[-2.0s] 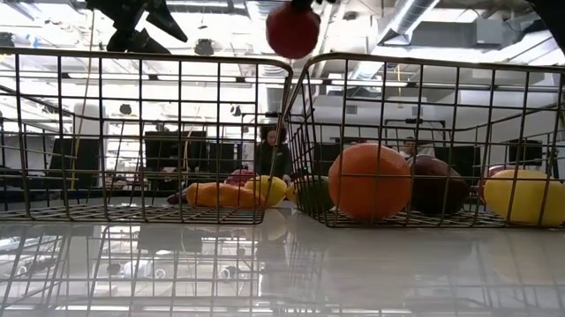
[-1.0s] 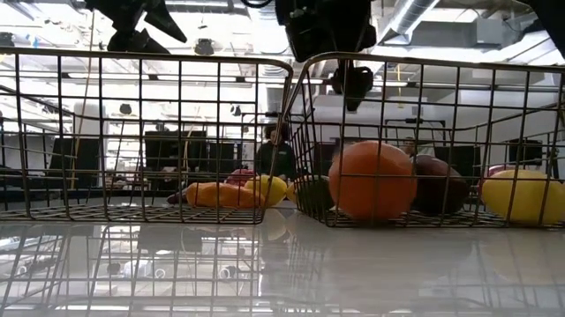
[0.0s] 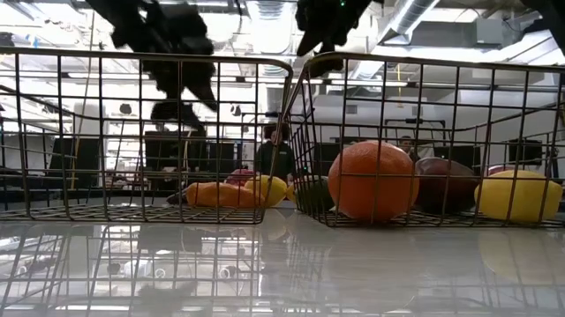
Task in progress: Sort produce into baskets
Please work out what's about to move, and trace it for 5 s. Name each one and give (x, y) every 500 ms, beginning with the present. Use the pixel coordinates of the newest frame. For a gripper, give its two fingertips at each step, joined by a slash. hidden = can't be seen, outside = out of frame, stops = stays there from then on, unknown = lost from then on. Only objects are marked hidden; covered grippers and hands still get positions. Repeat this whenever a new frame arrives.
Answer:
long red pepper: hidden hidden hidden hidden hidden (208, 78) (158, 110) (49, 182) (62, 197) stops
robot's left gripper: (205, 134)/(217, 116) (201, 178)/(209, 169) (214, 186)/(210, 185) (205, 203)/(199, 203) (209, 182)/(207, 181) (188, 77)/(181, 60) (160, 94)/(154, 69) (180, 138)/(180, 129) (192, 190)/(192, 187) (191, 204)/(190, 204) (175, 196)/(174, 196)
robot's right gripper: (299, 54)/(306, 79) (315, 29)/(320, 55) (316, 26)/(322, 54) (314, 28)/(322, 53) (315, 27)/(323, 53) (328, 37)/(335, 59) (327, 39)/(335, 59) (319, 30)/(326, 53) stops

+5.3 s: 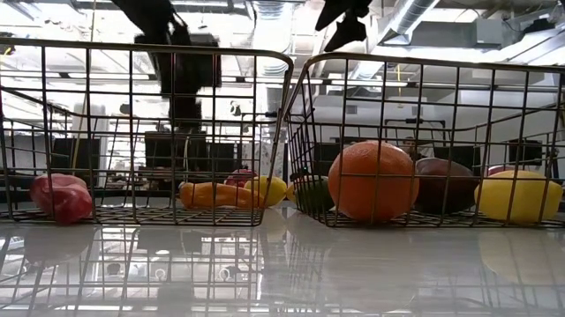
small purple eggplant: (188, 191) (158, 197) (127, 202) (121, 203) stops
red bell pepper: (242, 184) (242, 184) (242, 184) (242, 184) (242, 184) (241, 184) (238, 184) (233, 182) (239, 119) (218, 64) (171, 94)
robot's left gripper: (199, 129)/(198, 125) (188, 69)/(186, 60) (195, 105)/(188, 88) (211, 150)/(210, 145) (243, 149)/(246, 149) (251, 165)/(264, 165) (241, 181)/(251, 182) (237, 181)/(246, 180) (240, 125)/(249, 112) (225, 59)/(227, 34) (185, 93)/(185, 68)
robot's right gripper: (317, 29)/(326, 51) (314, 30)/(324, 51) (307, 25)/(318, 46) (297, 16)/(310, 40) (312, 38)/(332, 53) (310, 35)/(328, 49) (309, 34)/(328, 49) (308, 33)/(326, 48) (312, 39)/(329, 51) (316, 51)/(330, 63) (326, 110)/(340, 120)

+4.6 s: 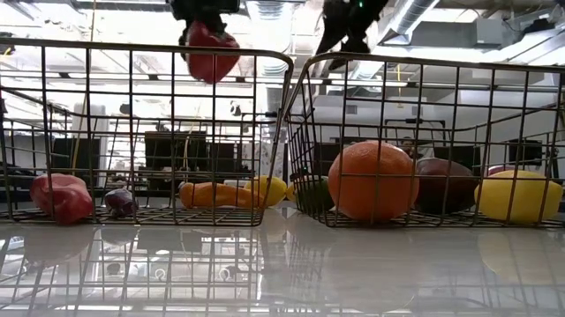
small purple eggplant: (121, 203) (121, 203) (120, 204) (112, 204) stops
red bell pepper: (212, 54) (161, 104) (133, 162) (132, 181) (133, 182) (133, 182) (133, 182) (133, 182) (133, 182) (131, 181) (122, 174)
tan potato: hidden hidden hidden hidden hidden hidden (384, 129) (307, 67) (270, 63) (214, 148) (192, 183)
robot's left gripper: (219, 60)/(220, 34) (179, 106)/(180, 82) (148, 148)/(161, 133) (163, 122)/(176, 88) (191, 91)/(207, 67) (191, 89)/(204, 64) (192, 84)/(203, 59) (213, 68)/(219, 42) (233, 61)/(236, 30) (218, 60)/(220, 28) (213, 69)/(217, 41)
robot's right gripper: (316, 57)/(330, 70) (328, 120)/(343, 129) (376, 152)/(390, 161) (420, 156)/(439, 165) (430, 177)/(458, 184) (429, 192)/(453, 196) (366, 128)/(385, 140) (293, 46)/(304, 77) (257, 31)/(270, 71) (243, 52)/(262, 101) (337, 86)/(358, 106)

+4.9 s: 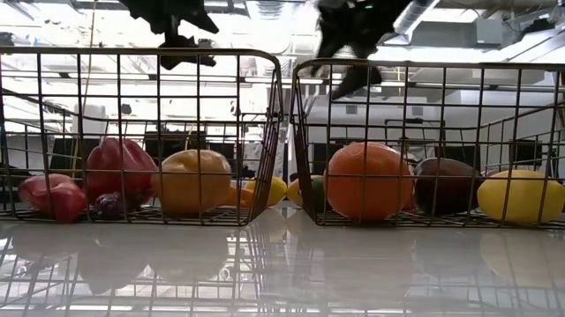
tan potato: (192, 183) (192, 183) (189, 183) (189, 183) (189, 183) (189, 183) (189, 183) (182, 183) (170, 183) (165, 183) (165, 183)
orange-red bell pepper: (402, 193) (402, 193) (403, 193) (404, 191) (338, 116) (278, 64) (252, 49) (240, 87) (223, 152) (216, 178) (216, 178)
dark purple fruit: (447, 186) (447, 186) (453, 185) (464, 186) stops
yellow lemon: (521, 196) (521, 196) (527, 196) (539, 198) stops
robot's left gripper: (214, 64)/(217, 35) (224, 69)/(230, 42) (222, 73)/(230, 47) (219, 76)/(228, 50) (219, 76)/(228, 50) (219, 76)/(229, 49) (222, 60)/(230, 34) (221, 64)/(229, 38) (214, 74)/(222, 48) (224, 60)/(230, 36) (221, 62)/(225, 38)
robot's right gripper: (308, 75)/(330, 101) (400, 134)/(424, 142) (391, 171)/(413, 181) (385, 186)/(403, 193) (340, 118)/(355, 135) (278, 33)/(285, 67) (257, 27)/(263, 73) (269, 35)/(269, 78) (275, 67)/(284, 95) (337, 156)/(348, 167) (336, 170)/(354, 181)

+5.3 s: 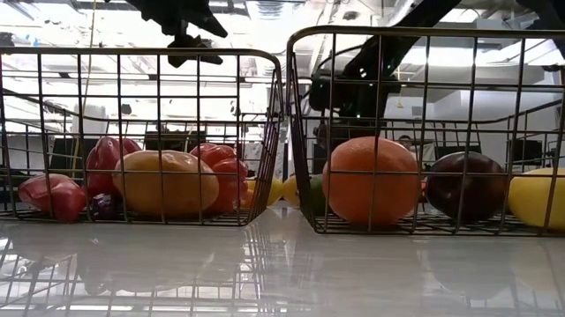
green avocado: hidden hidden hidden (430, 149) (426, 195) (426, 195) (427, 195) (433, 196) stops
red tomato with green stem: (501, 185) (501, 185) (501, 185) (501, 185) (501, 185) (501, 185) (501, 185) hidden (416, 140) (421, 143) (427, 145)
dark purple fruit: (466, 186) (466, 186) (468, 186) (472, 186) (474, 186) (474, 186) (476, 186) (482, 186) (482, 186) (491, 185) (497, 185)
yellow lemon: (542, 199) (542, 199) (543, 199) (544, 199) (546, 199) (546, 199) (546, 199) (548, 199) (548, 199) (555, 194) (560, 191)
robot's right gripper: (338, 195)/(356, 202) (340, 192)/(353, 198) (331, 72)/(335, 96) (413, 79)/(419, 106) (411, 111)/(429, 121) (467, 143)/(493, 149) (482, 170)/(521, 178) (472, 182)/(507, 189) (402, 125)/(429, 142) (411, 50)/(425, 94) (373, 101)/(396, 125)

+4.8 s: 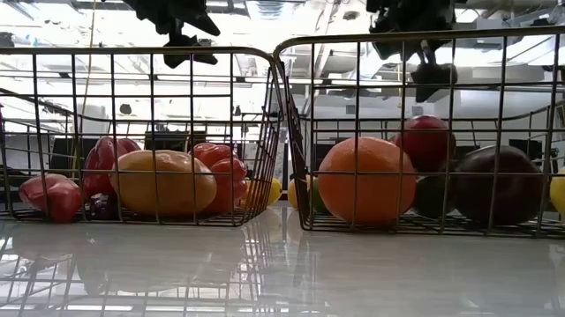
orange-red bell pepper: (215, 178) (215, 178) (215, 178) (215, 178) (215, 178) (215, 178) (215, 178) (215, 178) (212, 178) (200, 176) (203, 177)
red tomato with green stem: (425, 144) (430, 145) (435, 146) stops
white garlic bulb: hidden hidden hidden hidden hidden (335, 110) (335, 81) (314, 51) (250, 82) (234, 188) (234, 190)
robot's left gripper: (216, 62)/(219, 36) (215, 66)/(221, 42) (209, 75)/(219, 55) (204, 80)/(216, 61) (204, 80)/(215, 61) (208, 73)/(215, 48) (209, 70)/(215, 45) (210, 70)/(215, 43) (215, 57)/(220, 30) (215, 58)/(219, 31) (210, 48)/(215, 21)
robot's right gripper: (400, 64)/(419, 104) (340, 152)/(364, 163) (319, 180)/(343, 181) (324, 192)/(342, 191) (326, 189)/(339, 190) (320, 105)/(326, 123) (341, 58)/(342, 86) (297, 28)/(301, 62) (239, 34)/(247, 70) (261, 78)/(274, 104) (273, 147)/(288, 160)

